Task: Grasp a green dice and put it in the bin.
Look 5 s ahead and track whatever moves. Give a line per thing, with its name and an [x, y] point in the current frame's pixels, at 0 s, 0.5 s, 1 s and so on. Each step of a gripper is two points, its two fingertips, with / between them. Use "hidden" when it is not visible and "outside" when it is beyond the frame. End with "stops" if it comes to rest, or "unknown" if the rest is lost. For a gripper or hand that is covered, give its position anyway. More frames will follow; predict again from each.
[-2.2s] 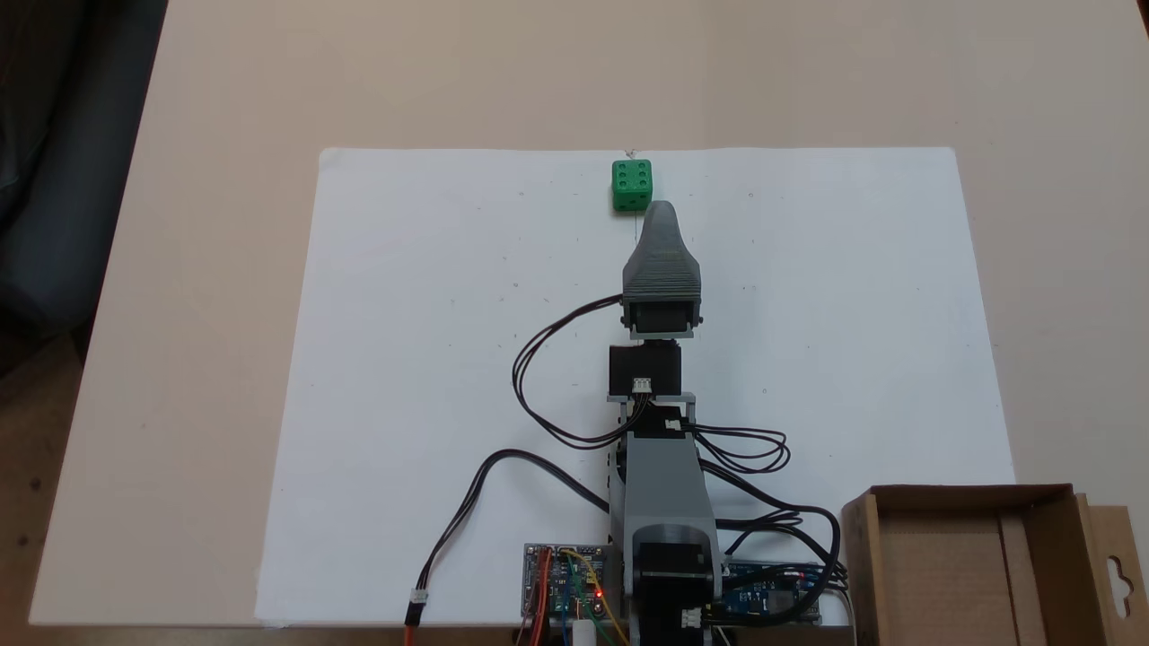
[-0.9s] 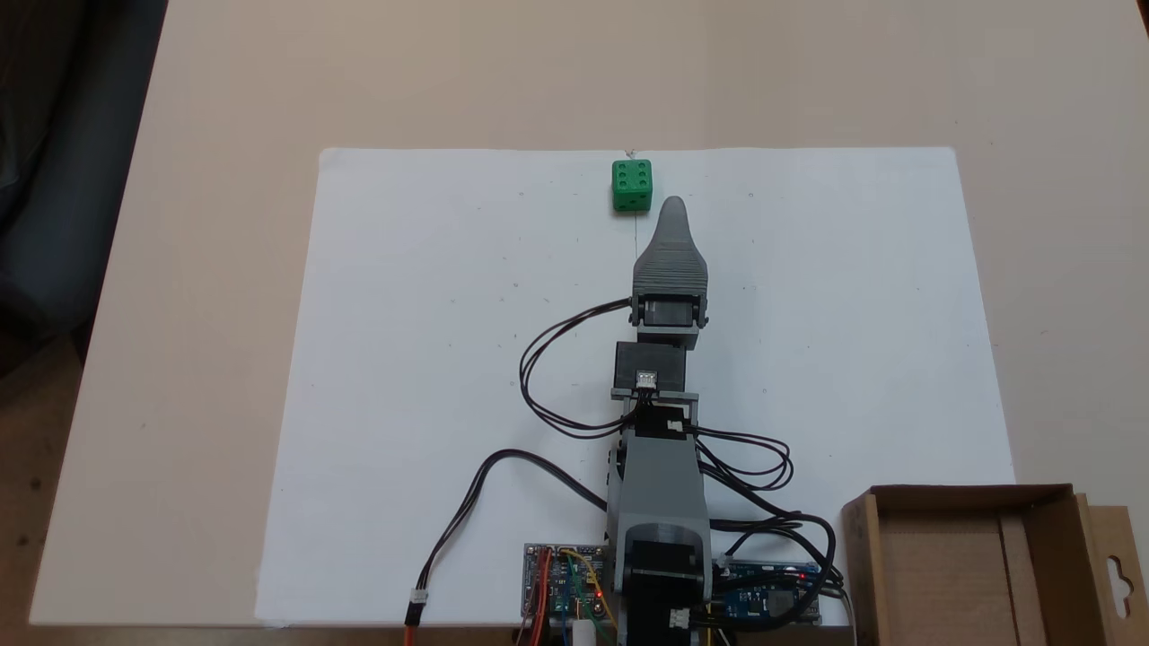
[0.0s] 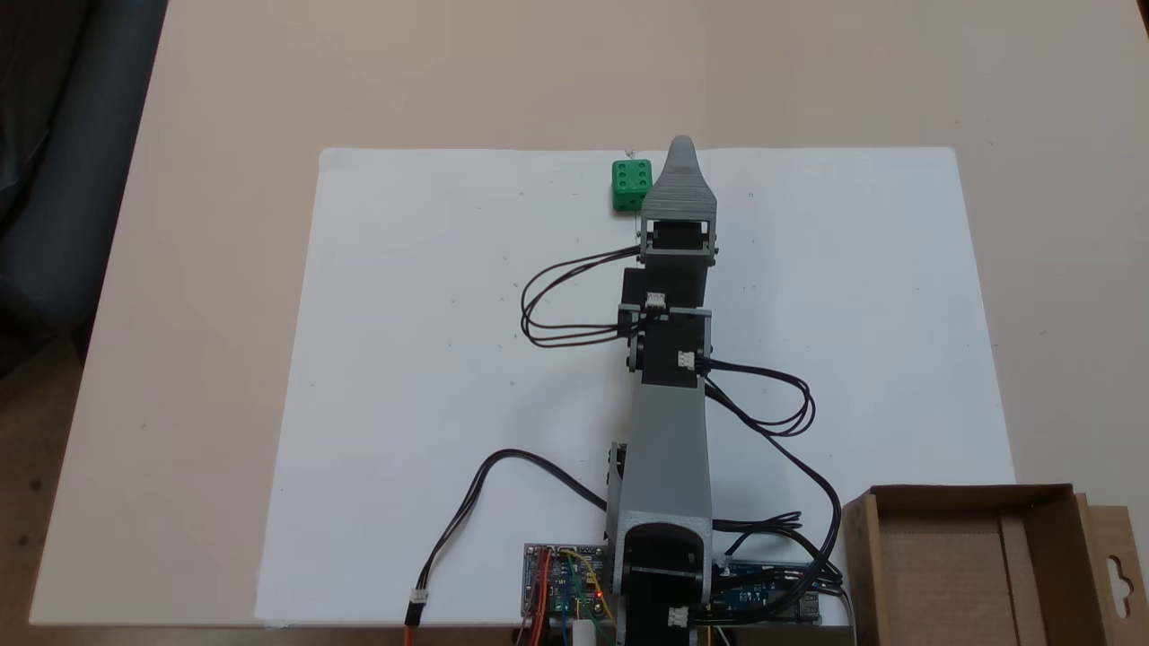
gripper: [681, 96]/[675, 137] [684, 55]/[677, 122] [680, 33]/[675, 113] [667, 9]/[664, 88] outside/[656, 73] outside/[652, 61] outside/[632, 66] [618, 13]/[612, 78] [610, 17]/[606, 80] [619, 26]/[613, 87] [626, 42]/[619, 100]

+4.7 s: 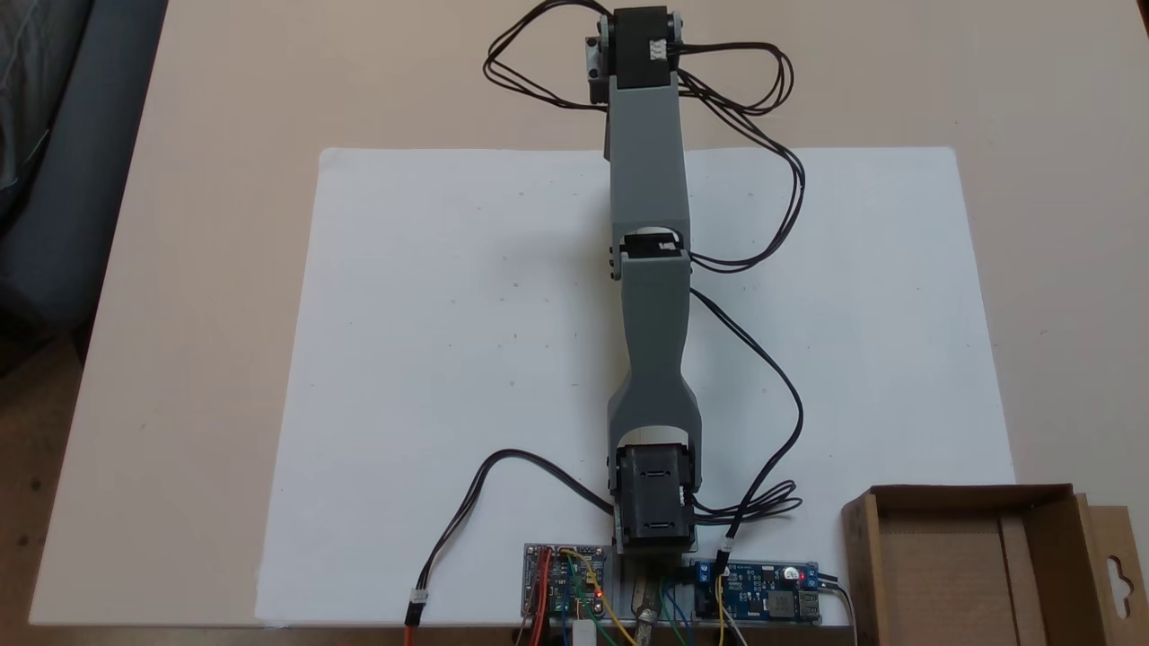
gripper: [626, 32]/[619, 91] [626, 42]/[619, 100] [622, 52]/[616, 108] [624, 69]/[618, 123] [623, 83]/[617, 135] [623, 98]/[617, 147] [629, 103]/[623, 152] [629, 113]/[624, 161] [627, 118]/[621, 165] [625, 120]/[622, 165] [624, 138]/[623, 163]

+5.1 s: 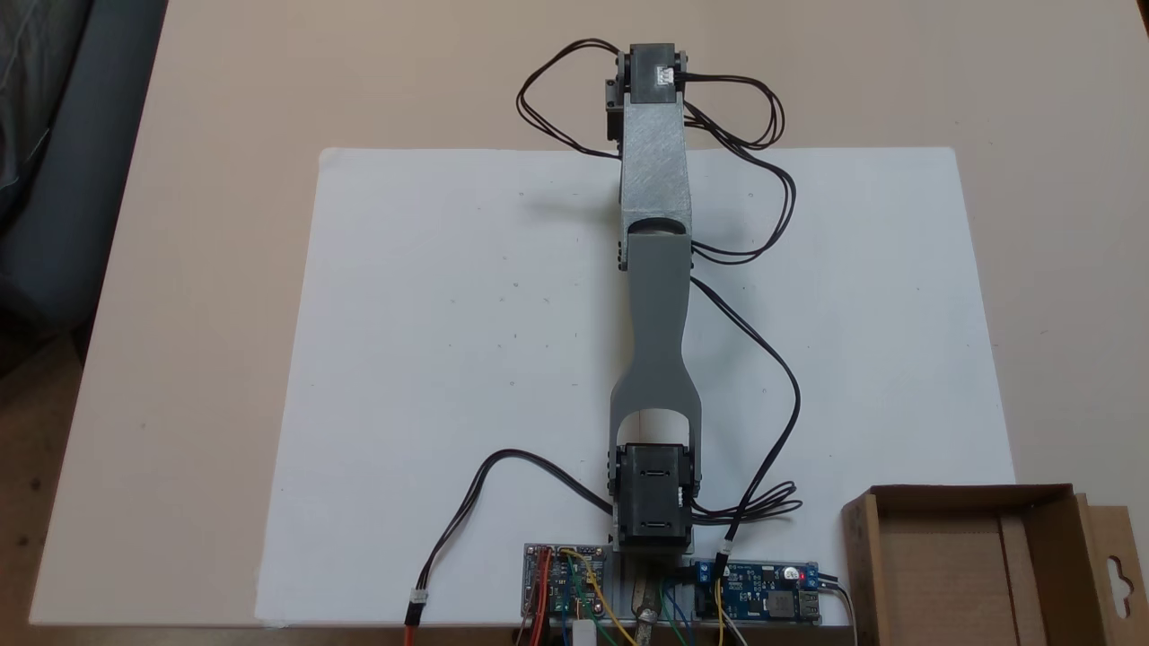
gripper: [631, 137]/[629, 163] [718, 81]/[709, 113] [968, 147]/[939, 177] outside/[1108, 390] [1133, 506]/[1089, 521] outside/[1111, 586] outside/[1101, 590] outside/[1109, 463] [950, 84]/[910, 150] outside/[716, 39] outside/[672, 38]

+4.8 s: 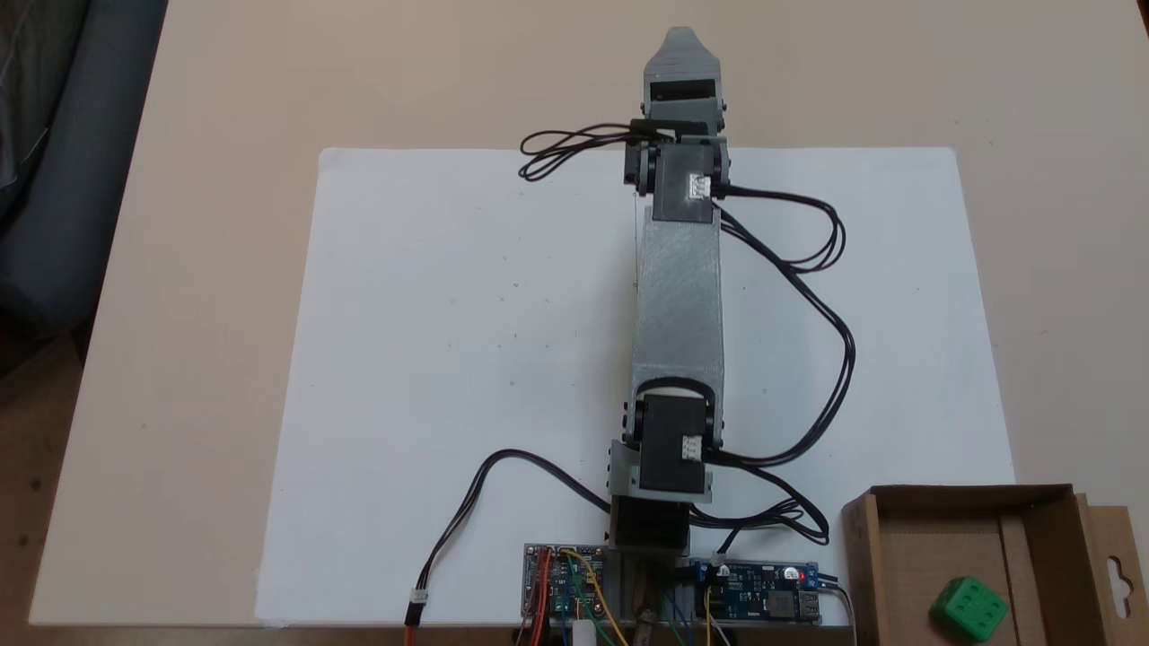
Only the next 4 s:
gripper: outside/[677, 33] [676, 42]/[675, 102] [660, 147]/[661, 195] [648, 193]/[650, 217] [658, 221]/[660, 207] [659, 224]/[660, 208] [664, 225]/[666, 208] [670, 221]/[671, 206] [680, 222]/[675, 207]

